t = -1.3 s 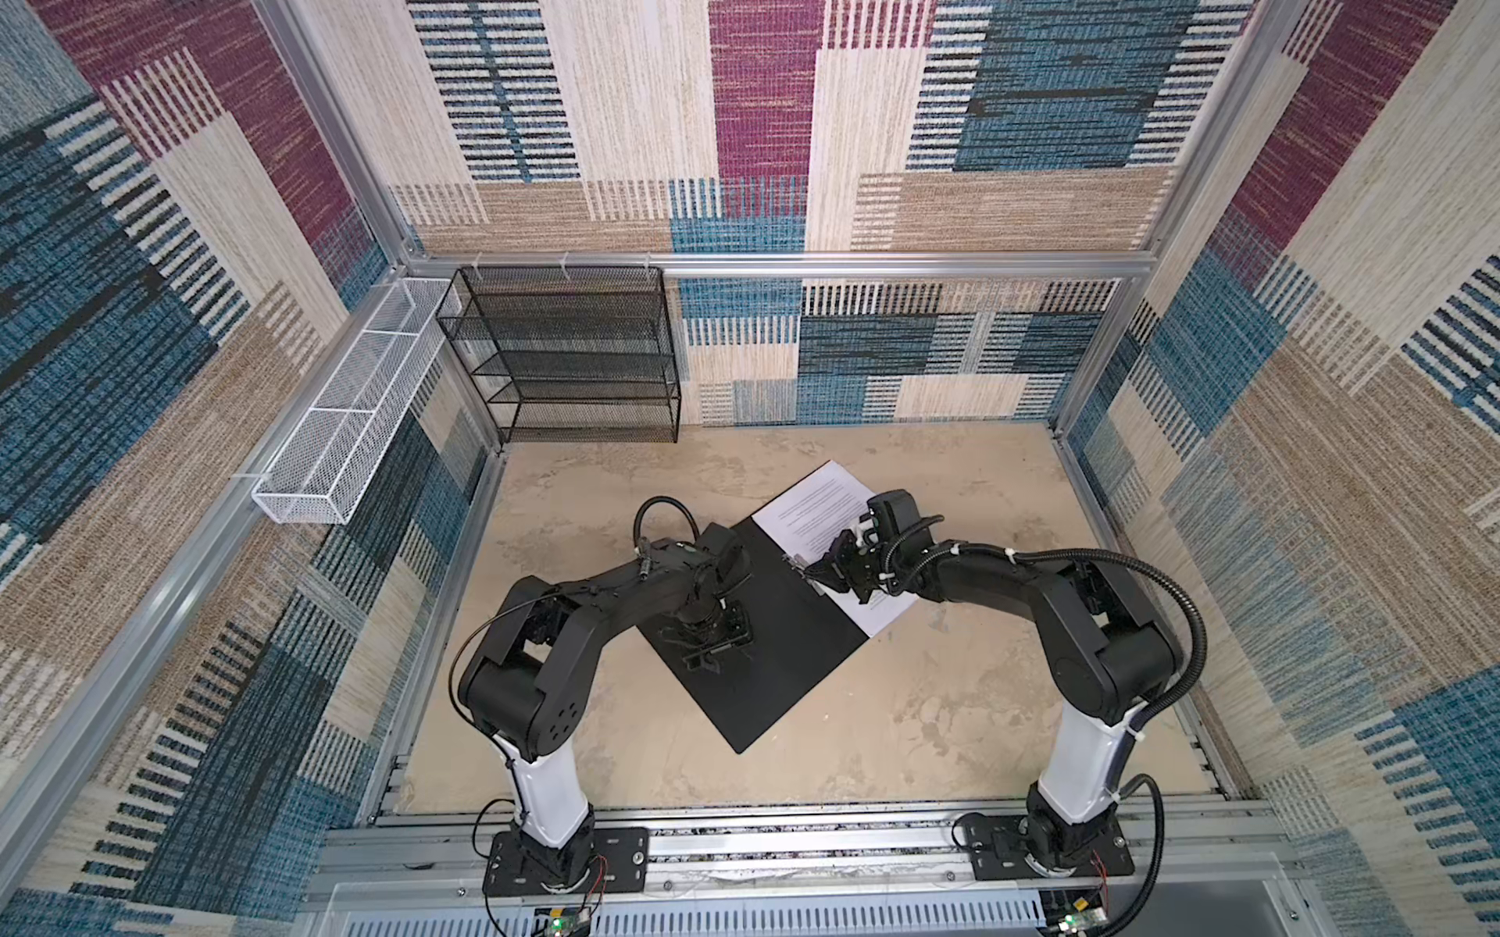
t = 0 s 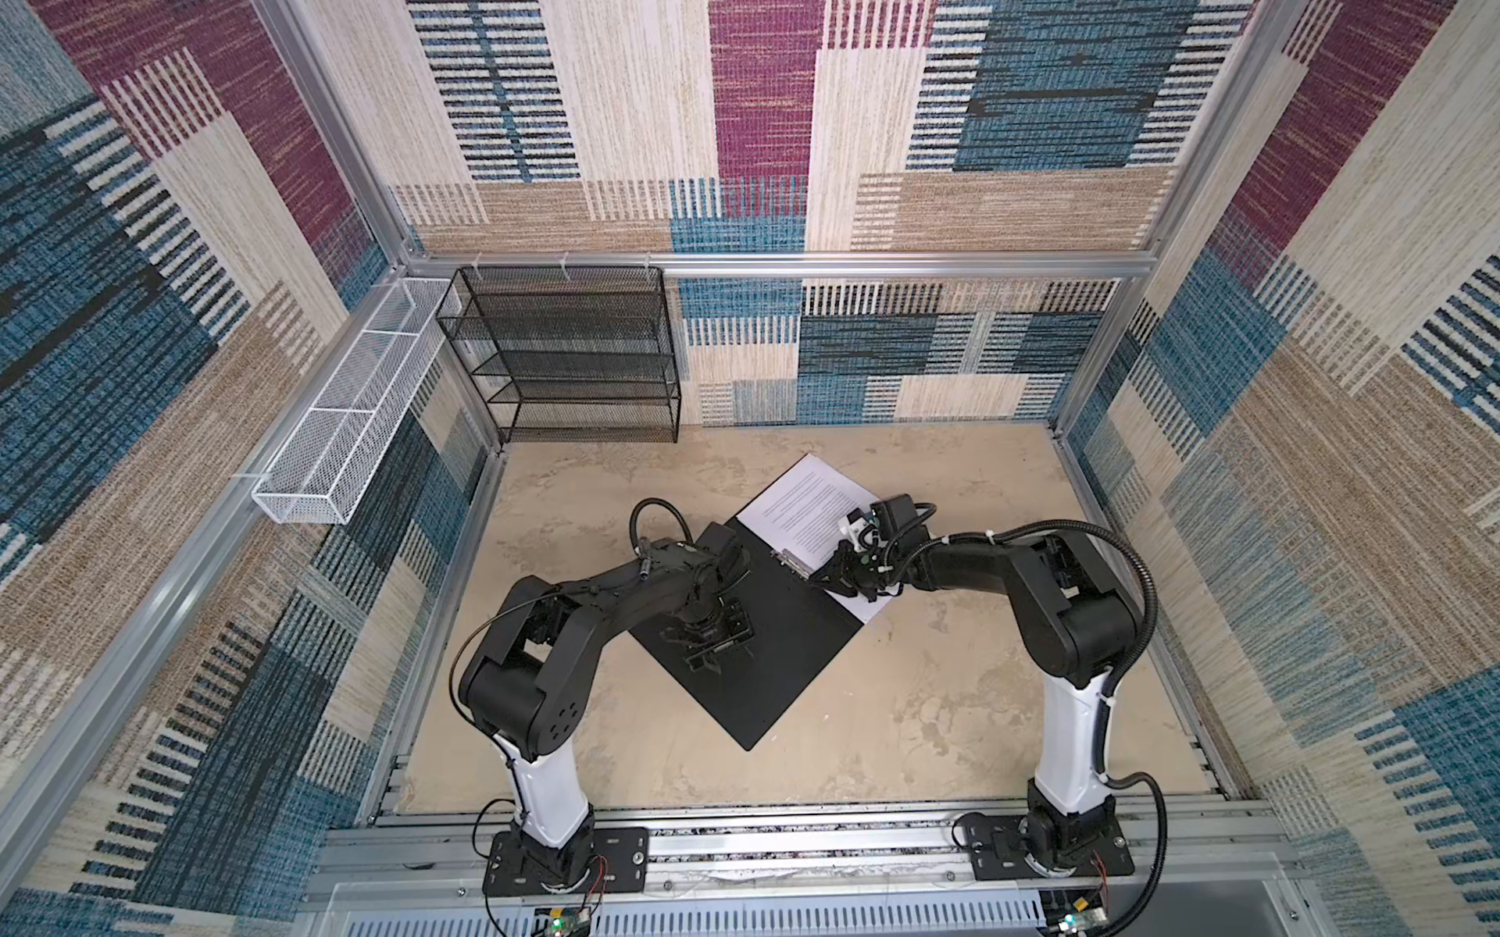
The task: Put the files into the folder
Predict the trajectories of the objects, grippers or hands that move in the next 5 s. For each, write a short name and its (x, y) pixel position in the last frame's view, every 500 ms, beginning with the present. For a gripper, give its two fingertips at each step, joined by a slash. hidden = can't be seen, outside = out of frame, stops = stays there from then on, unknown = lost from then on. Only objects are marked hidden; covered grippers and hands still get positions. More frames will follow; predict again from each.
orange folder with black lining: (780, 597) (780, 595) (780, 595) (780, 597) (780, 601) (780, 604) (788, 593) (796, 580) stops
white printed paper sheets: (832, 536) (832, 535) (832, 534) (835, 540) (839, 547) (843, 555) (854, 552) (866, 549) (865, 546) (857, 548) (819, 577)
robot's left gripper: (722, 675)/(754, 660) (722, 675)/(754, 661) (722, 675)/(754, 661) (725, 691)/(757, 675) (729, 711)/(762, 694) (701, 671)/(750, 660) (705, 565)/(761, 559) (632, 609)/(677, 583) (656, 587)/(695, 563) (660, 562)/(698, 537) (727, 501)/(762, 483)
robot's right gripper: (814, 583)/(815, 583) (810, 583)/(811, 584) (807, 585)/(808, 585) (798, 585)/(808, 594) (818, 548)/(838, 562) (837, 509)/(873, 519) (869, 514)/(914, 529) (891, 515)/(933, 535) (882, 516)/(918, 533) (877, 519)/(912, 534) (832, 549)/(860, 566)

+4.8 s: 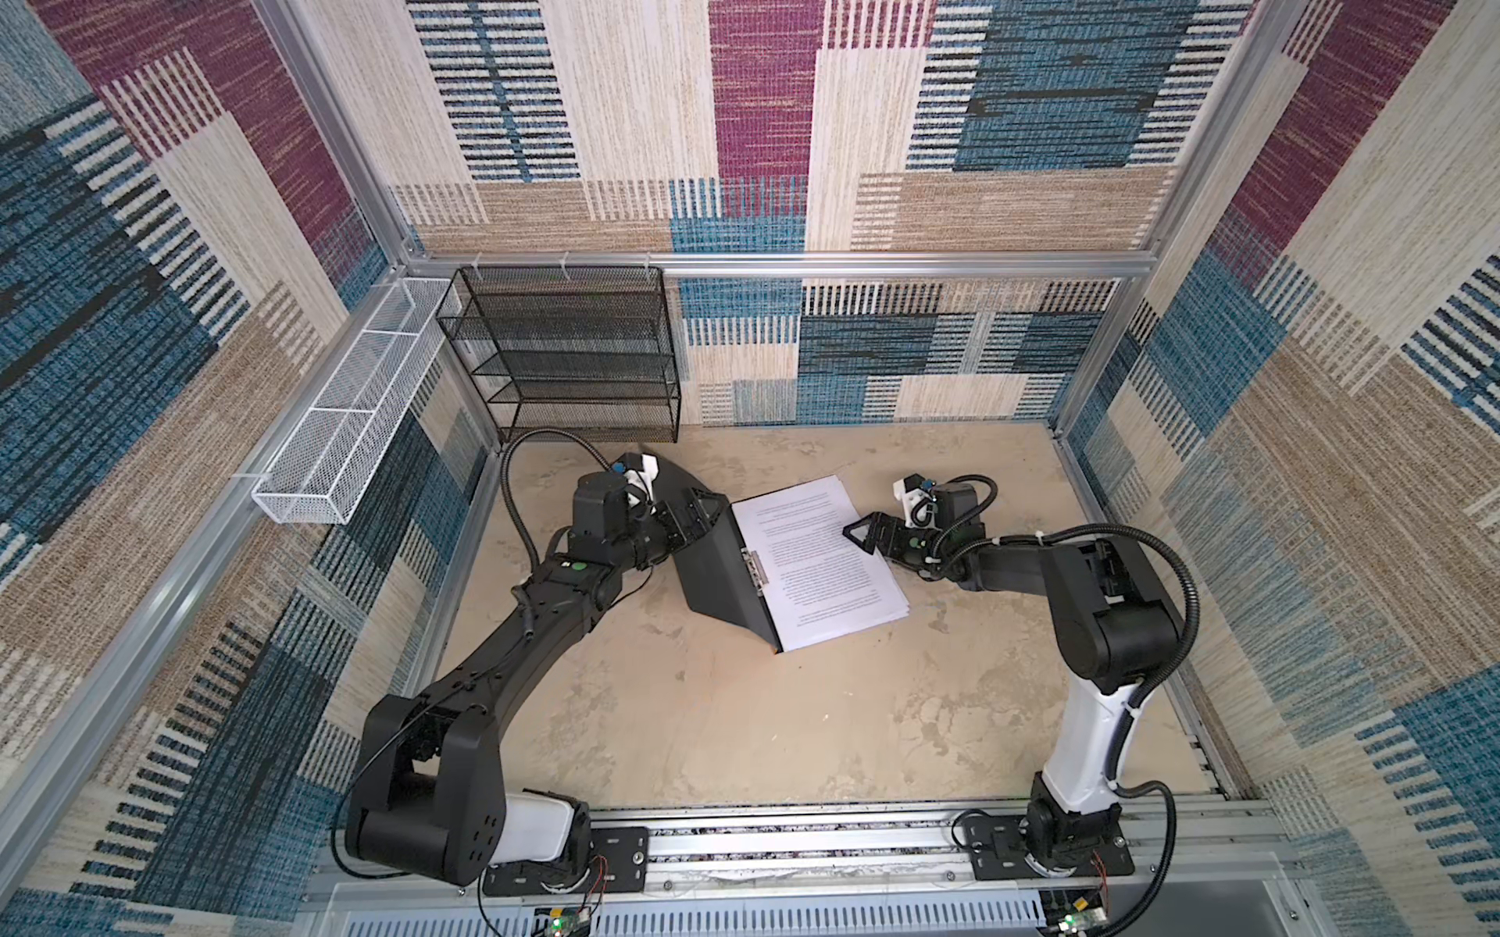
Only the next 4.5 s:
orange folder with black lining: (783, 560) (806, 590) (810, 600) (811, 602) (811, 596) (809, 594) (820, 586) (837, 579) stops
white printed paper sheets: (818, 562) (820, 607) (814, 605) (813, 604) (811, 599) (811, 597) (822, 590) (839, 581) stops
robot's left gripper: (693, 519)/(728, 498) (787, 498)/(825, 484) (782, 500)/(821, 485) (752, 566)/(783, 558) (787, 592)/(810, 588) (740, 578)/(783, 569) (735, 615)/(783, 606) (759, 600)/(805, 590) (596, 557)/(654, 537) (546, 582)/(604, 572)
robot's right gripper: (844, 538)/(875, 552) (857, 546)/(884, 577) (909, 545)/(938, 583) (876, 556)/(899, 580) (872, 537)/(894, 557) (878, 541)/(904, 563) (853, 535)/(879, 555) (877, 522)/(908, 546) (976, 468)/(1027, 494) (993, 559)/(1053, 578)

